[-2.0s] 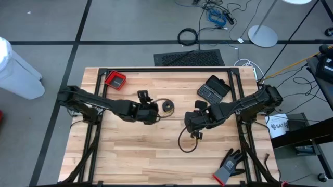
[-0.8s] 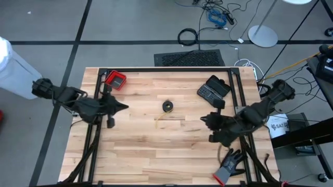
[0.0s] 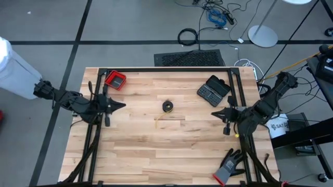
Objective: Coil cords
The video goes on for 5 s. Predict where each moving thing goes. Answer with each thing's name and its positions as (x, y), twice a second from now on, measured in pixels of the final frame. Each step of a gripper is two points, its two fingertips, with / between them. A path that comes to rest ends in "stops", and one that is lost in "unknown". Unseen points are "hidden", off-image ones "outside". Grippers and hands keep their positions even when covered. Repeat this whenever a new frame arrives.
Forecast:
robot's left gripper: (127, 104)/(127, 104) (131, 106)/(131, 106) (136, 106)/(136, 106) (137, 106)/(137, 106) (137, 107)/(137, 107) (137, 111)/(137, 111) (137, 110)/(137, 110) (134, 111)/(134, 111) (133, 112)/(133, 112) stops

